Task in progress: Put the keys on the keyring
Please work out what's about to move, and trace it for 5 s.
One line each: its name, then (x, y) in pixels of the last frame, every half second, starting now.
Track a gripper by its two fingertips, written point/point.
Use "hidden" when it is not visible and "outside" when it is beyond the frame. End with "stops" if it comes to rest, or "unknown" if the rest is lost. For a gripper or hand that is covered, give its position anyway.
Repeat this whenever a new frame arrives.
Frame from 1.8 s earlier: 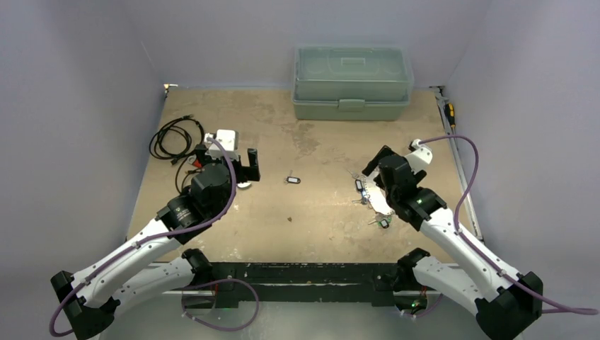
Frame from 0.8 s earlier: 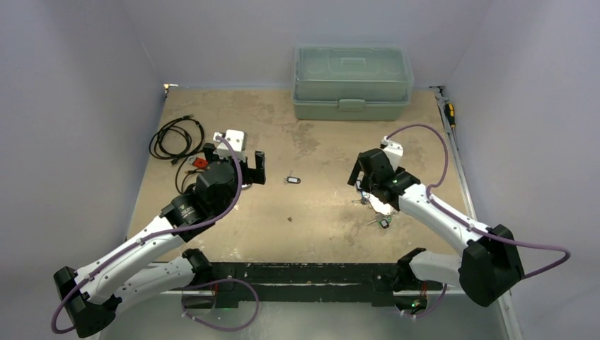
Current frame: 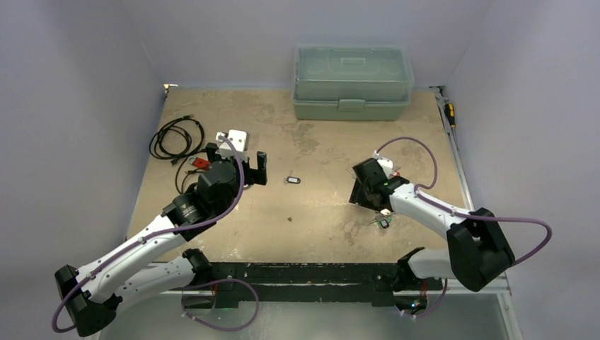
metal keyring with tagged keys: (382, 193) (382, 193) (382, 193) (381, 193) (379, 192) (379, 191) (378, 190) (369, 190) (357, 190) (342, 192) (327, 200)
robot's left gripper: (232, 152)/(264, 158) (232, 152)/(265, 158) (233, 152)/(265, 158) (233, 152)/(265, 159) (233, 152)/(265, 159) (234, 152)/(266, 159) (234, 152)/(266, 159) (236, 152)/(268, 160) (244, 152)/(274, 163) stops
robot's right gripper: (354, 200)/(368, 204) (356, 202)/(370, 205) (358, 198)/(372, 202) (357, 200)/(370, 203) (356, 199)/(363, 201) (357, 200)/(361, 201) (361, 200)/(361, 200) (358, 197)/(358, 197) (347, 193)/(347, 193) (338, 192)/(338, 192) (332, 186)/(332, 186)

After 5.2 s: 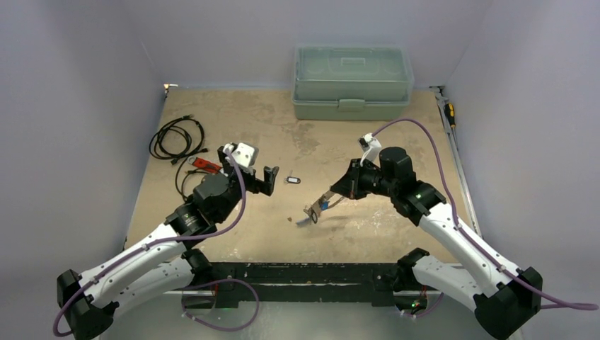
metal keyring with tagged keys: (321, 205) (328, 206) (326, 198) (326, 192) (325, 188) (323, 188) (321, 187) (317, 187) (314, 188) stops
robot's left gripper: (248, 153)/(277, 167) (251, 152)/(279, 170) (263, 157)/(287, 181) (268, 155)/(290, 181) (288, 156)/(305, 185) (302, 159)/(315, 188) (308, 159)/(320, 184) (311, 160)/(323, 184) (313, 161)/(323, 183) (313, 164)/(323, 186) (314, 168)/(320, 182)
robot's right gripper: (331, 187)/(331, 187) (331, 187)/(331, 187) (328, 182)/(328, 182) (330, 176)/(330, 176) (329, 173)/(329, 173) (327, 173)/(327, 173) (325, 172)/(325, 172) (320, 172)/(320, 172) (314, 175)/(314, 175) stops

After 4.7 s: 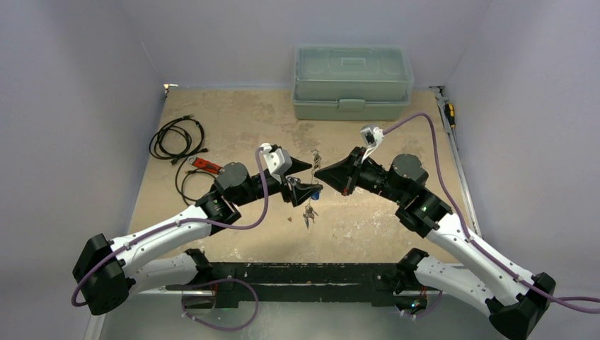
metal keyring with tagged keys: (313, 187) (312, 184) (311, 182) (310, 182) (309, 181) (308, 181) (308, 180) (303, 184) (303, 191) (314, 206) (314, 213)
robot's left gripper: (313, 166)/(322, 185) (315, 172)/(319, 179) (314, 174)/(315, 175) (312, 175)/(313, 177) (311, 174)/(312, 175) (311, 173)/(311, 174) (310, 174)/(311, 175) (309, 177)/(310, 179) (308, 184)/(309, 186) (302, 182)/(305, 201) (309, 195)/(309, 216)
robot's right gripper: (315, 172)/(315, 172) (315, 172)/(315, 172) (315, 172)/(315, 172) (310, 174)/(315, 170) (310, 174)/(314, 170) (309, 174)/(312, 171) (310, 174)/(311, 173) (314, 176)/(314, 176) (315, 185)/(315, 185) (317, 199)/(317, 199) (315, 200)/(315, 200)

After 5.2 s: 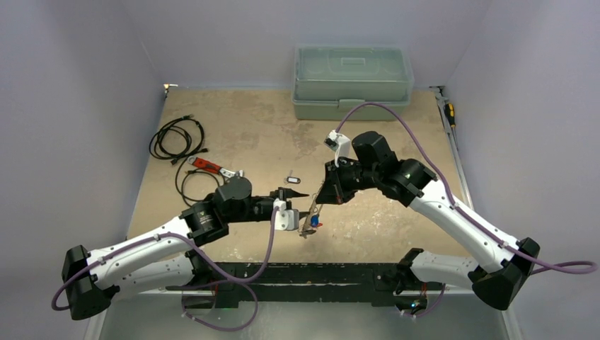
metal keyring with tagged keys: (313, 211) (310, 214) (307, 218) (307, 223) (307, 222) (302, 217) (300, 209) stops
robot's left gripper: (310, 197)/(310, 212) (308, 201)/(308, 212) (309, 202)/(308, 213) (308, 207)/(308, 211) (307, 209)/(307, 210) (304, 205)/(304, 206) (300, 196)/(300, 197) stops
robot's right gripper: (317, 200)/(317, 200) (320, 204)/(320, 204) (310, 208)/(310, 208) (308, 209)/(308, 209) (307, 212)/(307, 212) (301, 212)/(304, 199) (310, 211)/(314, 199) (306, 202)/(309, 193) (300, 203)/(303, 195) stops

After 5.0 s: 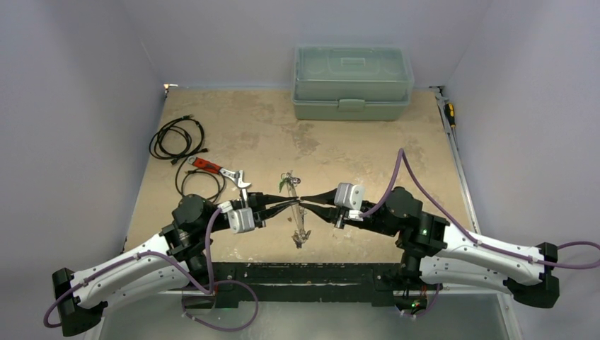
metal keyring with tagged keys: (295, 209) (299, 211) (304, 213) (305, 210) (308, 215) (307, 217) (307, 214) (299, 212) stops
robot's left gripper: (300, 199)/(300, 201) (297, 196)/(298, 202) (287, 183)/(293, 206) (296, 192)/(297, 209) (301, 198)/(301, 209) (303, 202)/(303, 209) (303, 206)/(303, 207) (299, 200)/(299, 202) (298, 204)/(299, 206) stops
robot's right gripper: (298, 202)/(299, 199) (298, 202)/(298, 202) (303, 199)/(303, 199) (307, 198)/(307, 198) (308, 202)/(308, 202) (305, 205)/(305, 205) (305, 207)/(305, 207) (309, 204)/(312, 191) (306, 206)/(308, 192) (300, 209)/(301, 196) (297, 206)/(297, 205)

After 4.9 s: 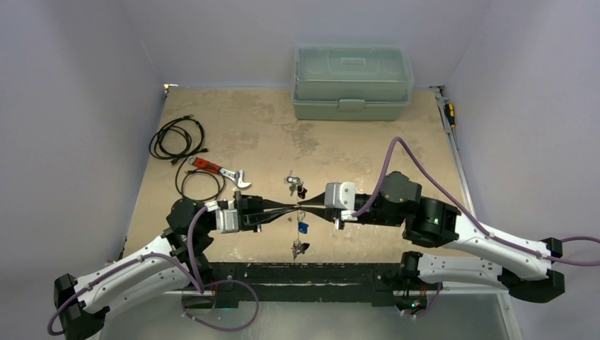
robot's left gripper: (296, 206)/(297, 208) (296, 199)/(297, 212) (292, 196)/(293, 209) (292, 193)/(294, 202) (299, 194)/(300, 204) (300, 194)/(300, 201) (301, 199)/(301, 201) (297, 198)/(297, 199) (289, 200)/(290, 202) stops
robot's right gripper: (297, 206)/(297, 204) (297, 207)/(297, 207) (297, 190)/(297, 190) (304, 193)/(304, 193) (301, 196)/(301, 196) (300, 198)/(300, 198) (299, 202)/(299, 194) (311, 195)/(315, 178) (301, 200)/(302, 186) (292, 206)/(291, 195) (287, 206)/(286, 197)

